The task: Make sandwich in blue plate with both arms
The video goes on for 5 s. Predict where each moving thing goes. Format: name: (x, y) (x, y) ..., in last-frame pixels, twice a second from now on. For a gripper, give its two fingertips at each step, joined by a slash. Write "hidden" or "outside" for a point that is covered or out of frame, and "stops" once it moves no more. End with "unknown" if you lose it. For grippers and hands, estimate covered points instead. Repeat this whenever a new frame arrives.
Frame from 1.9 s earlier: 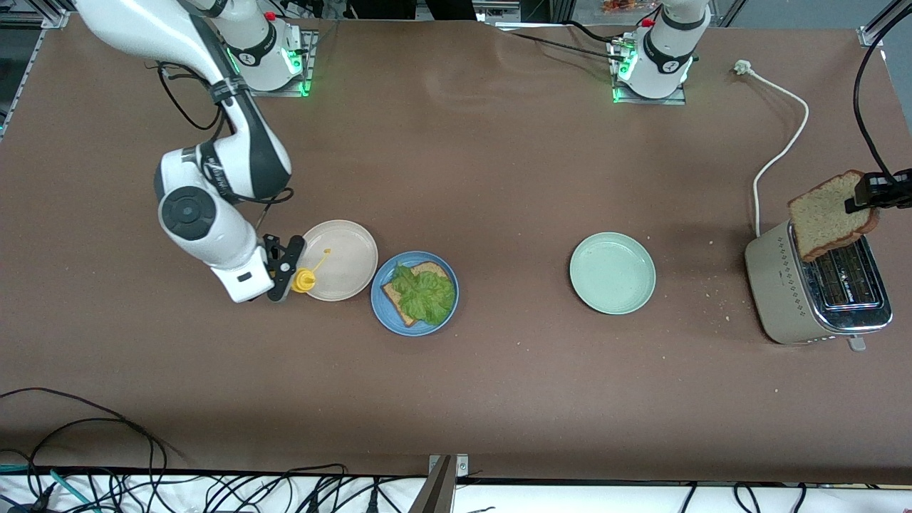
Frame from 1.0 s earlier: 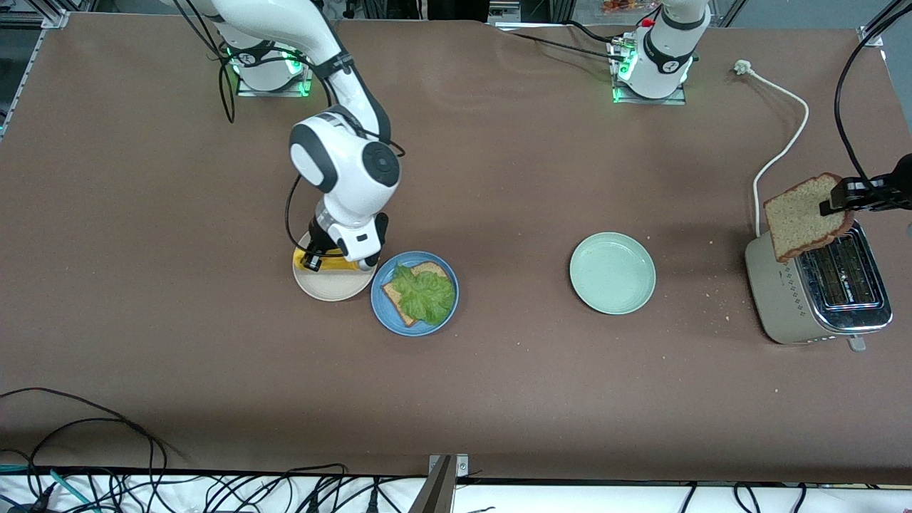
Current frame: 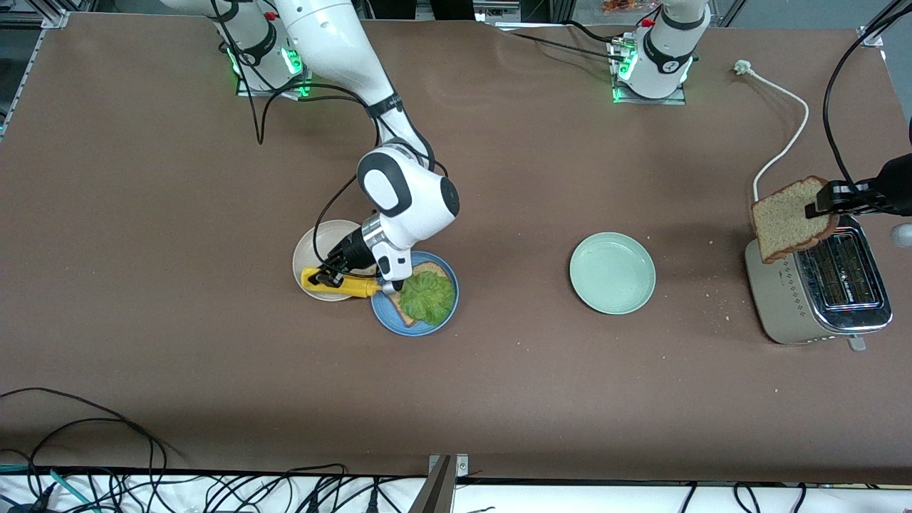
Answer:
yellow mustard bottle: (341, 284) (343, 289) (330, 290) (315, 284) (284, 286) (255, 289) (250, 287) (258, 289) stops
slice of brown bread: (792, 218) (791, 218) (768, 218) (678, 216) (543, 234) (450, 260) (415, 281) (401, 288) stops
robot's left gripper: (805, 214)/(809, 215) (803, 214)/(808, 215) (795, 214)/(799, 215) (686, 210)/(690, 210) (550, 229)/(553, 228) (456, 256)/(459, 254) (419, 273)/(421, 272) (404, 281)/(407, 280) (407, 285)/(410, 283) (414, 279)/(416, 278) (422, 275)/(424, 274)
robot's right gripper: (311, 281)/(313, 276) (314, 289)/(316, 284) (303, 290)/(306, 285) (284, 273)/(289, 267) (256, 275)/(260, 268) (252, 281)/(254, 274) (252, 287)/(252, 280) (266, 291)/(266, 284) (266, 297)/(266, 285) (241, 312)/(242, 276) (203, 314)/(206, 275)

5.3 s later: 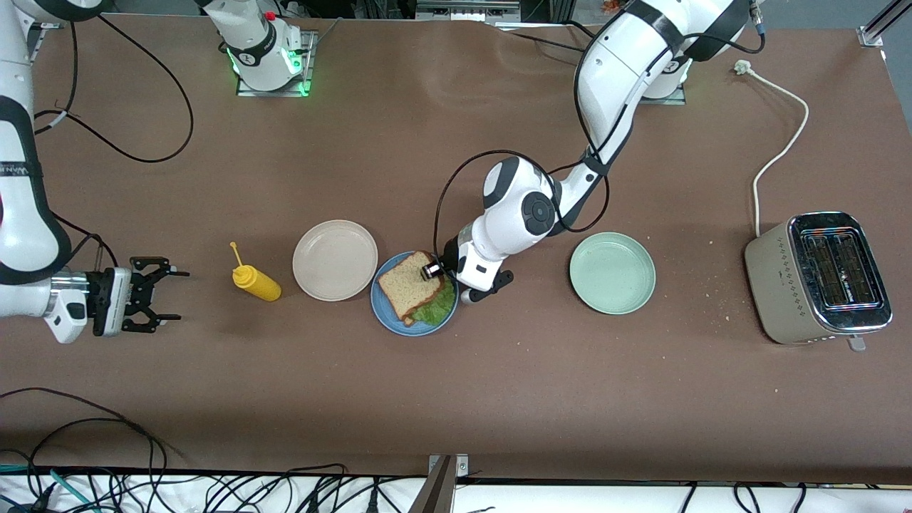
robot's left gripper: (421, 275)/(429, 272) (417, 281)/(441, 270) (427, 291)/(457, 276) (490, 295)/(526, 279) (617, 270)/(666, 259) (707, 264)/(759, 251) (715, 245)/(766, 236) (729, 223)/(781, 215) (732, 218)/(785, 213) (727, 213)/(782, 209) (758, 195)/(815, 190)
robot's right gripper: (180, 314)/(188, 275) (167, 299)/(186, 261) (156, 269)/(190, 240) (162, 236)/(206, 217) (145, 215)/(201, 204) (119, 217)/(177, 212) (87, 221)/(147, 219) (83, 220)/(142, 218) (77, 220)/(136, 219) (72, 219)/(133, 218) (69, 218)/(129, 218)

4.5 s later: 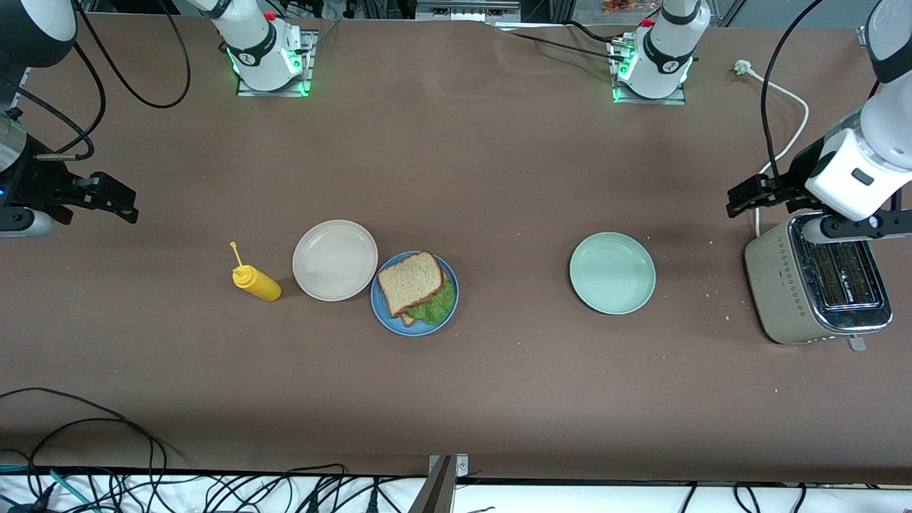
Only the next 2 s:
robot's left gripper: (728, 213)/(783, 209) (759, 195)/(816, 189) (783, 198)/(840, 190) (788, 205)/(843, 199) (786, 206)/(841, 200)

